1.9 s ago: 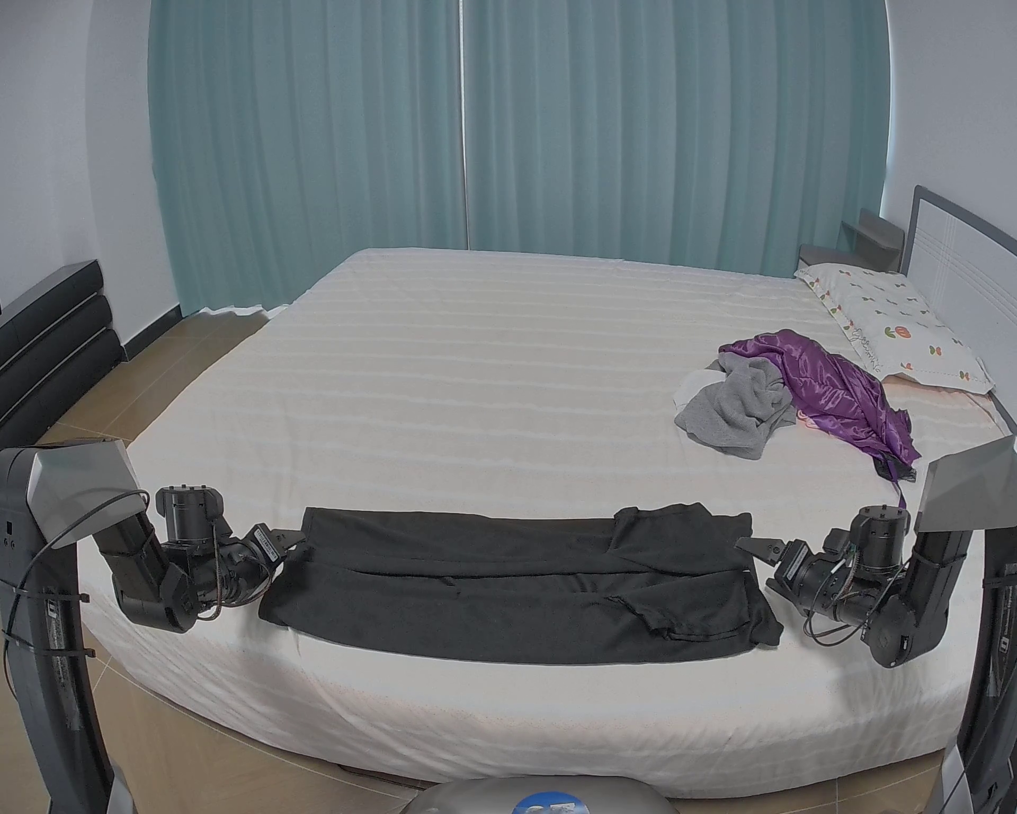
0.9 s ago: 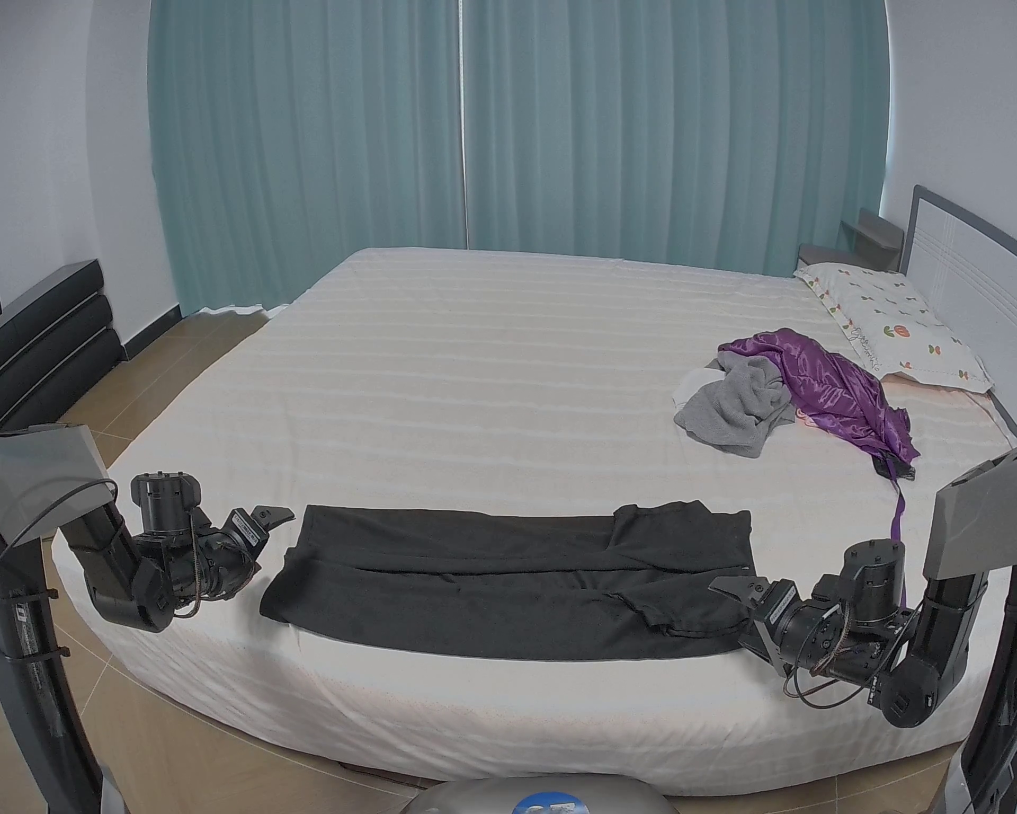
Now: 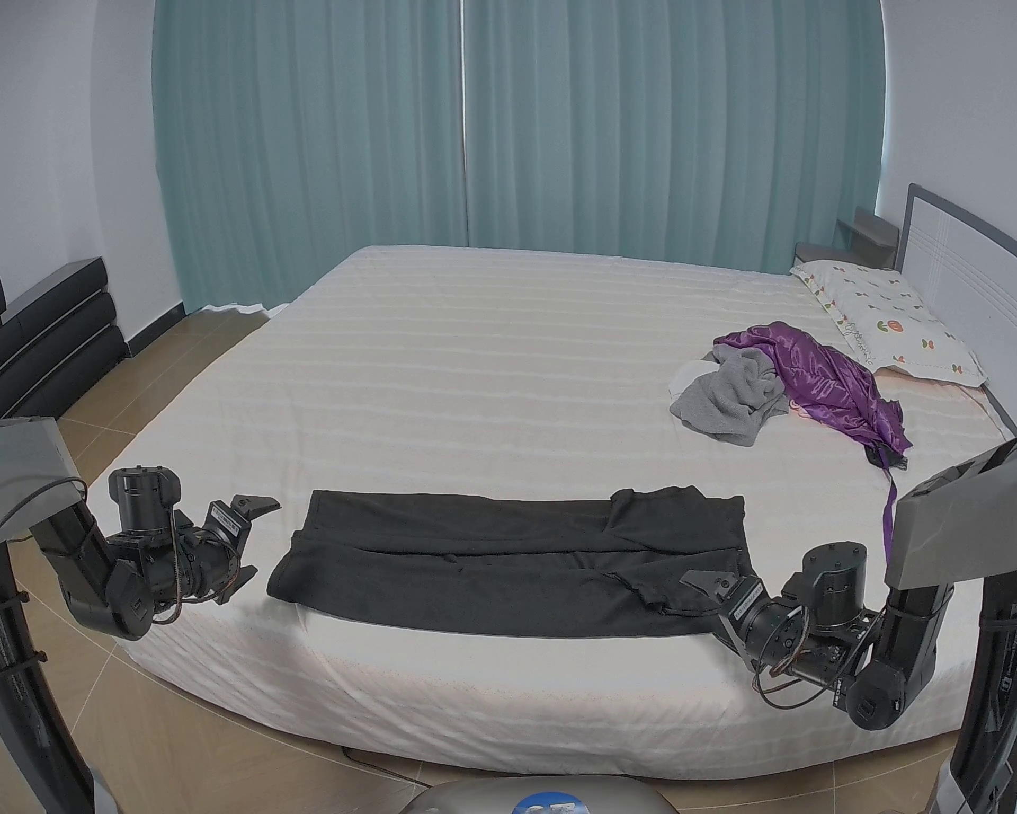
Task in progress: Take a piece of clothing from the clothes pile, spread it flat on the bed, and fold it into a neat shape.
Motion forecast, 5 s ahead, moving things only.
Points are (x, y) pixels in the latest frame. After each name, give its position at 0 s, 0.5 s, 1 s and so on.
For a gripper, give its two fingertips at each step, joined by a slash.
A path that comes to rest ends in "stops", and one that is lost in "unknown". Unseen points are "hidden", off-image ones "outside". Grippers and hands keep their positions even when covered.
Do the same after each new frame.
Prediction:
robot's left gripper: (254, 566)/(275, 503) (254, 567)/(276, 505) (243, 582)/(258, 516) (248, 588)/(267, 526) (258, 595)/(282, 536) (258, 528)/(286, 474) (284, 505)/(322, 463) (303, 517)/(343, 481) (318, 500)/(320, 498) (309, 506)/(326, 490) (286, 518)/(325, 478)
robot's right gripper: (688, 578)/(718, 631) (678, 565)/(706, 619) (695, 574)/(719, 630) (701, 570)/(723, 627) (702, 569)/(725, 625) (710, 556)/(732, 613) stops

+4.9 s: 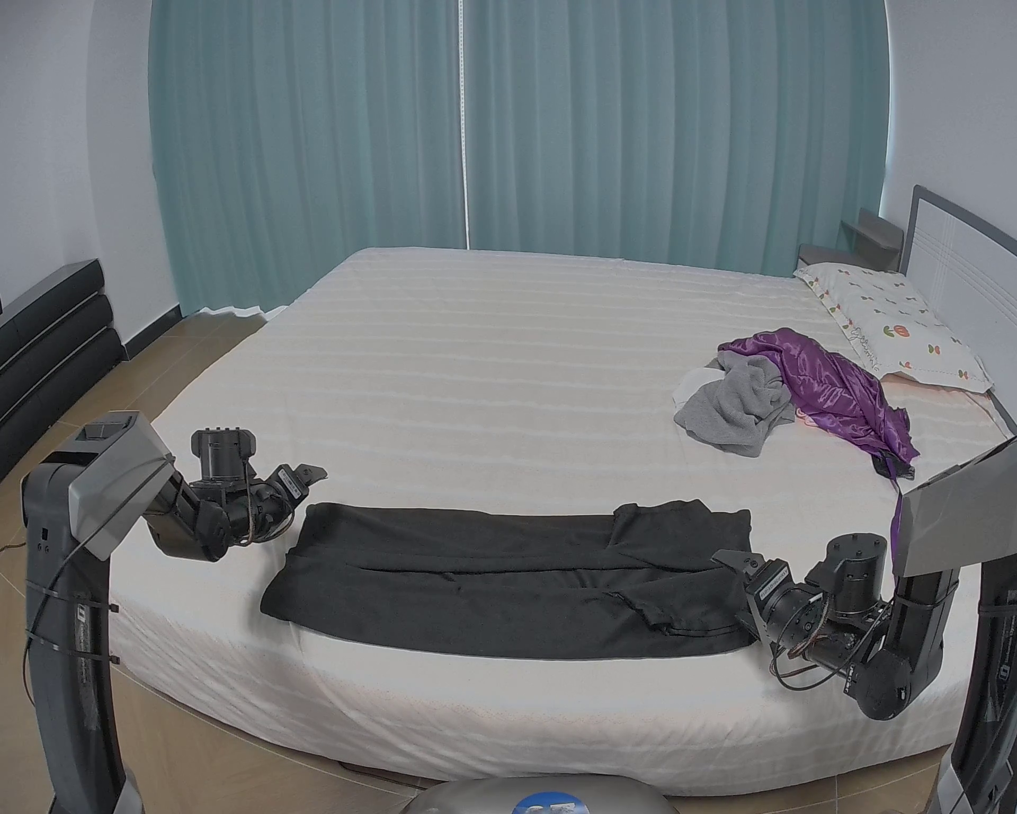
black trousers: (528, 580) (528, 580) (528, 580) (528, 579) (528, 579) (527, 573) (526, 566) (523, 555) (506, 555) (486, 555) (454, 557)
robot's left gripper: (286, 513)/(324, 473) (291, 525)/(333, 489) (290, 551)/(337, 525) (314, 552)/(326, 545) (312, 538)/(316, 536) (305, 527)/(309, 525) (306, 528)/(309, 526) (308, 523)/(311, 521) (322, 514)/(325, 511) (359, 489)/(363, 486) (434, 476)/(439, 474)
robot's right gripper: (718, 558)/(740, 614) (717, 560)/(739, 616) (717, 563)/(739, 619) (718, 561)/(741, 618) (744, 543)/(762, 602) (767, 529)/(780, 589) (795, 516)/(803, 576) stops

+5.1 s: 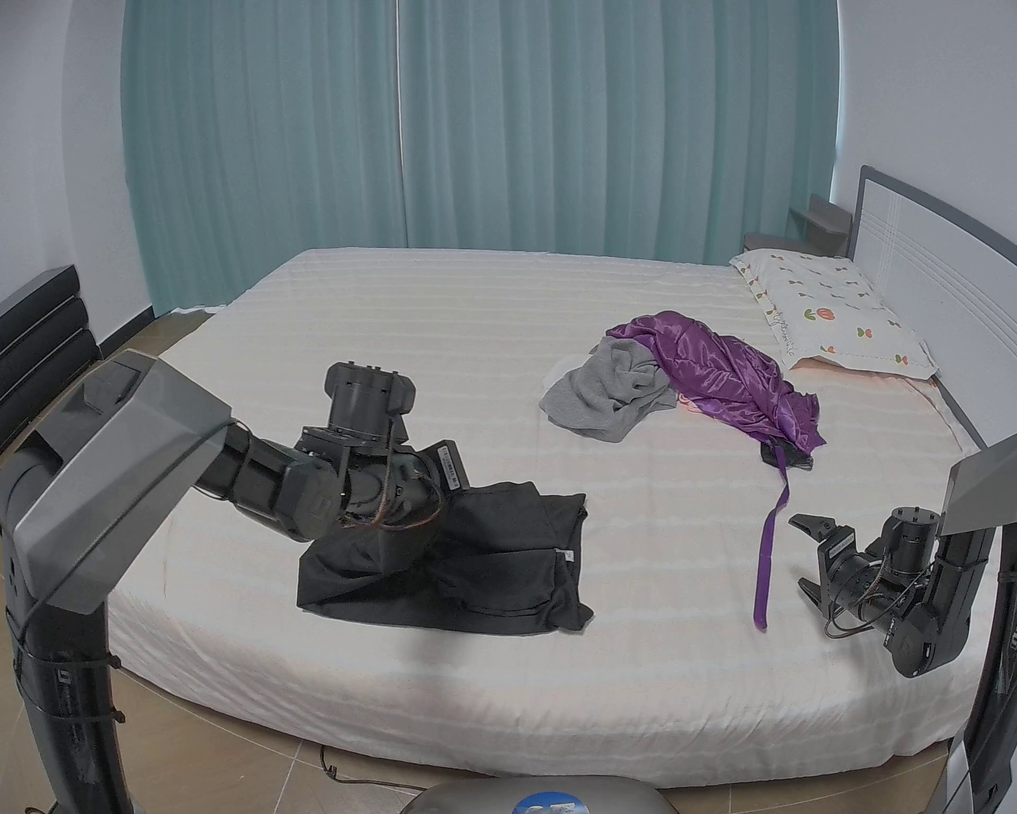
black trousers: (447, 558) (420, 563) (418, 565) (418, 567) (417, 567) (447, 566) (517, 565) (586, 563) (605, 572) stops
robot's left gripper: (450, 479)/(455, 477) (479, 494)/(507, 482) (450, 504)/(514, 466) (389, 498)/(447, 452) (360, 554)/(405, 500) (335, 577)/(368, 517) stops
robot's right gripper: (795, 522)/(803, 581) (792, 523)/(800, 582) (791, 524)/(800, 583) (787, 528)/(797, 587) (784, 534)/(794, 593) (775, 541)/(786, 600) (708, 545)/(731, 598) (614, 532)/(655, 578) (597, 514)/(643, 558) (649, 459)/(694, 497) (667, 461)/(712, 496)

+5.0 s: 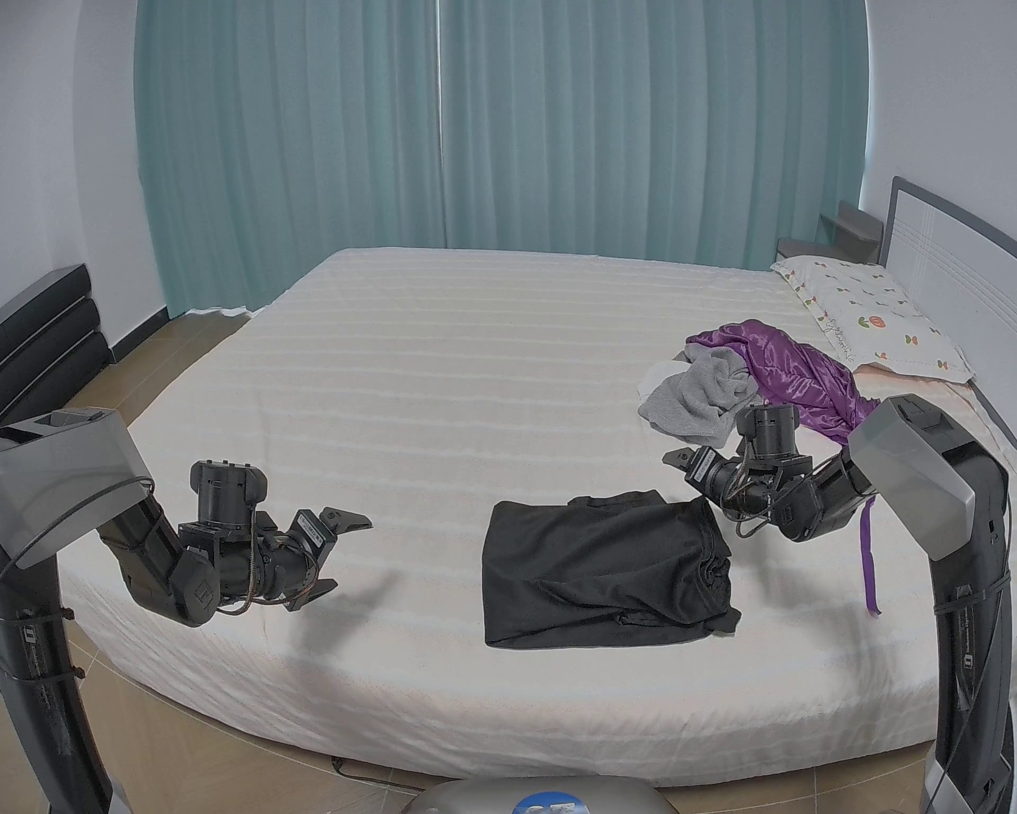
robot's left gripper: (335, 580)/(368, 522) (336, 566)/(369, 509) (387, 504)/(425, 450) (457, 512)/(503, 468) (489, 515)/(522, 487) (478, 492)/(481, 490) (462, 513)/(486, 492) (418, 540)/(465, 493) (383, 556)/(423, 498) (368, 561)/(406, 503) (366, 569)/(404, 511)
robot's right gripper: (667, 461)/(712, 496) (696, 500)/(699, 502) (714, 483)/(716, 484) (710, 482)/(712, 484) (708, 482)/(710, 484) (706, 477)/(708, 479) (679, 471)/(709, 496) (683, 499)/(724, 530) (682, 551)/(724, 563) (707, 577)/(710, 577) (726, 593)/(729, 594)

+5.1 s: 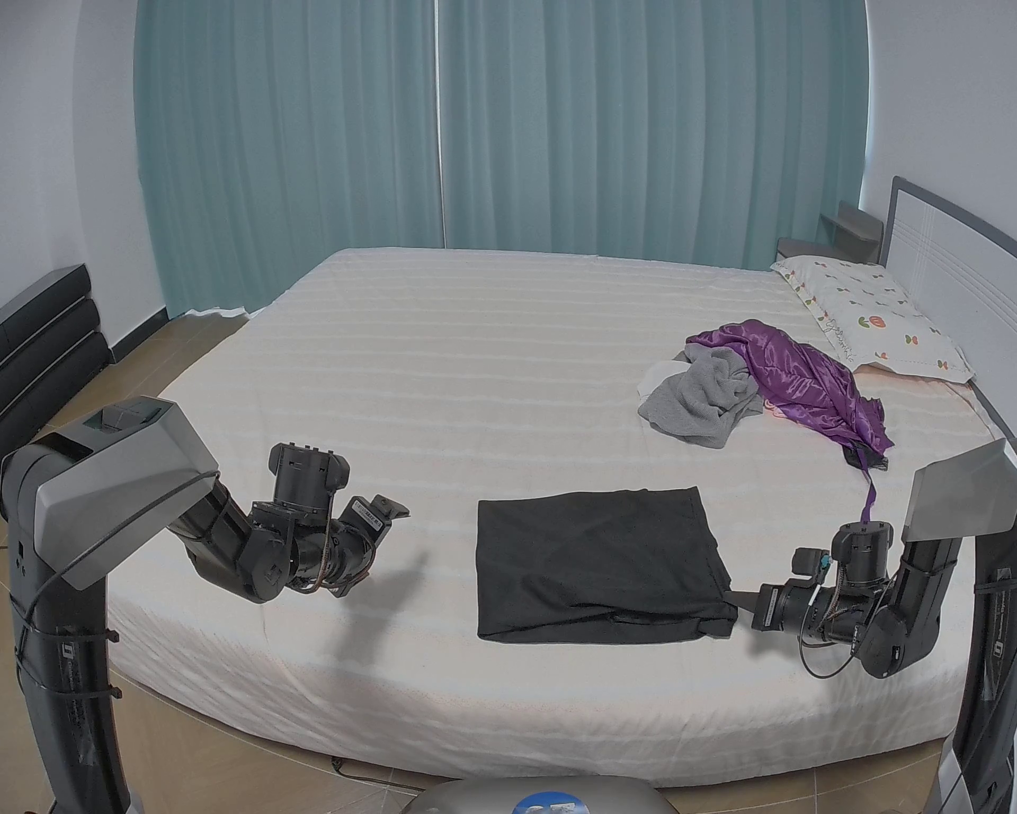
robot's left gripper: (366, 569)/(404, 512) (366, 569)/(404, 512) (366, 570)/(405, 513) (367, 572)/(406, 515) (368, 572)/(408, 515) (368, 572)/(407, 515) (368, 573)/(407, 516) (367, 576)/(407, 519) (368, 576)/(407, 519) (382, 583)/(425, 528) (409, 602)/(459, 552)
robot's right gripper: (728, 595)/(730, 595) (713, 581)/(741, 584) (677, 498)/(718, 522) (676, 484)/(689, 494) (687, 480)/(690, 482) (686, 476)/(699, 486) (691, 494)/(730, 528) (702, 561)/(739, 594) (692, 588)/(731, 619) (693, 584)/(733, 617) (709, 592)/(722, 603)

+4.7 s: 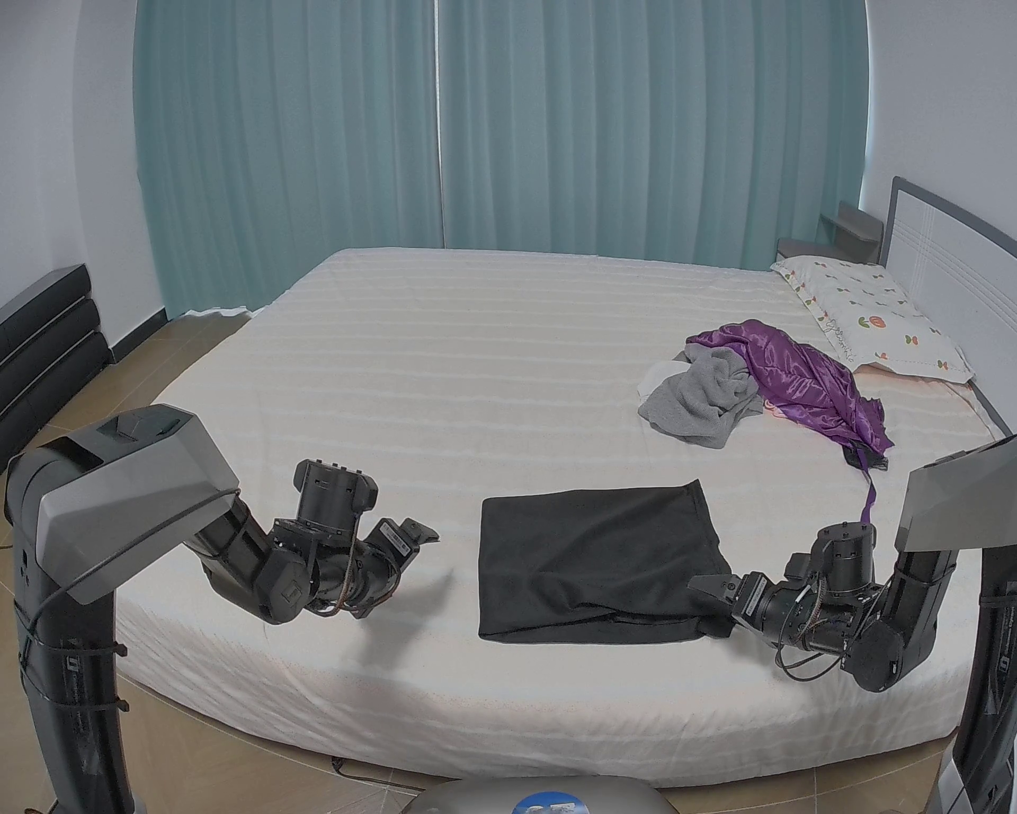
robot's left gripper: (390, 590)/(435, 536) (427, 612)/(482, 564) (461, 625)/(519, 592) (486, 617)/(489, 616) (477, 613)/(488, 607) (459, 624)/(529, 595) (476, 620)/(514, 609) (482, 630)/(486, 629) (473, 630)/(486, 626) (440, 623)/(509, 587) (412, 594)/(466, 543)
robot's right gripper: (694, 583)/(733, 616) (718, 599)/(720, 601) (731, 596)/(733, 598) (731, 595)/(734, 597) (730, 596)/(733, 598) (729, 597)/(731, 599) (728, 597)/(730, 599) (728, 598)/(730, 600) (732, 606)/(736, 609) (708, 542)/(745, 578) (685, 471)/(723, 511)

